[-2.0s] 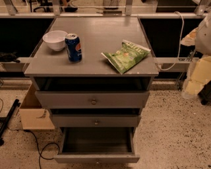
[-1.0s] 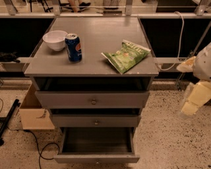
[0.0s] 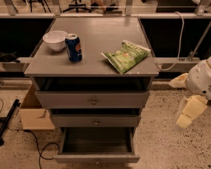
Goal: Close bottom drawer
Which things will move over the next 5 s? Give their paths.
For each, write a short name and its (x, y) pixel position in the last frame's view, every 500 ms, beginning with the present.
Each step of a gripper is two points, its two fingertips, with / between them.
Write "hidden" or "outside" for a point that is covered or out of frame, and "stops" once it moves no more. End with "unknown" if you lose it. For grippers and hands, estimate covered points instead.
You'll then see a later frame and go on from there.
robot gripper with yellow fingers: (169, 84)/(177, 129) (164, 90)/(172, 131) (162, 94)/(167, 133) (167, 91)/(170, 135) (166, 90)/(168, 134) (158, 91)/(160, 131) (150, 92)/(152, 129) (156, 100)/(157, 136) (162, 107)/(166, 144) (169, 115)/(175, 151) (173, 122)/(179, 157)

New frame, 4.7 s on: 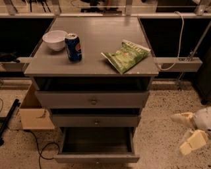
robot gripper with yellow fingers: (171, 118)/(178, 154) (174, 124)/(179, 159) (169, 122)/(173, 156) (164, 126)/(167, 158) (162, 132)/(165, 159) (161, 137)/(164, 162) (158, 137)/(158, 161) (156, 135)/(153, 157) (156, 133)/(152, 155) (155, 135)/(150, 156) (151, 145)/(147, 164)

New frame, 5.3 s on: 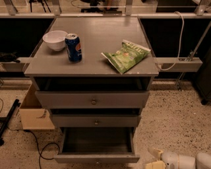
robot gripper with yellow fingers: (148, 149)/(143, 166) (146, 152)/(141, 168) (146, 152)/(140, 168) (146, 153)/(139, 168) (146, 153)/(139, 168) (144, 154)/(137, 168) (137, 160)/(130, 168) (133, 165)/(125, 168) (133, 165)/(125, 168) (130, 162)/(122, 168) (128, 159)/(119, 168)

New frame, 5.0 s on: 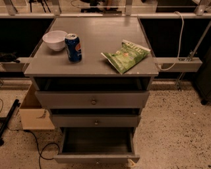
robot gripper with yellow fingers: (128, 159)/(119, 168) (126, 159)/(118, 168) (125, 158)/(116, 168) (122, 161)/(116, 168) (119, 163)/(116, 168) (117, 165)/(115, 167) (115, 165)/(113, 166) (115, 164)/(113, 166) (114, 162)/(112, 164) (112, 161)/(109, 162) (109, 156)/(106, 157)

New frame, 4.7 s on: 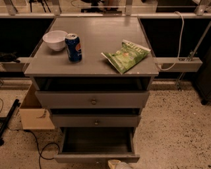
gray drawer with round knob: (97, 145) (97, 140) (97, 136) (98, 134) (98, 134) (98, 134) (98, 134) (98, 133) (98, 131) (97, 130) (97, 129)
robot gripper with yellow fingers: (110, 160)/(108, 161) (108, 154)/(105, 155) (105, 147)/(103, 148) (105, 142)/(102, 143) (108, 143)/(106, 144) (110, 146)/(108, 147) (108, 144)/(106, 145) (106, 142)/(104, 143) (105, 139)/(103, 140) (106, 138)/(104, 139) (107, 137)/(105, 138)

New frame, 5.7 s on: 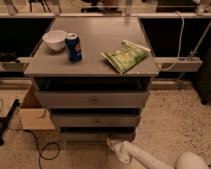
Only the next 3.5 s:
robot gripper with yellow fingers: (109, 136)/(107, 137) (107, 135)/(105, 136) (107, 135)/(105, 136) (108, 136)/(106, 137) (111, 141)/(109, 142) (114, 144)/(111, 145) (114, 144)/(111, 145) (122, 144)/(105, 147)

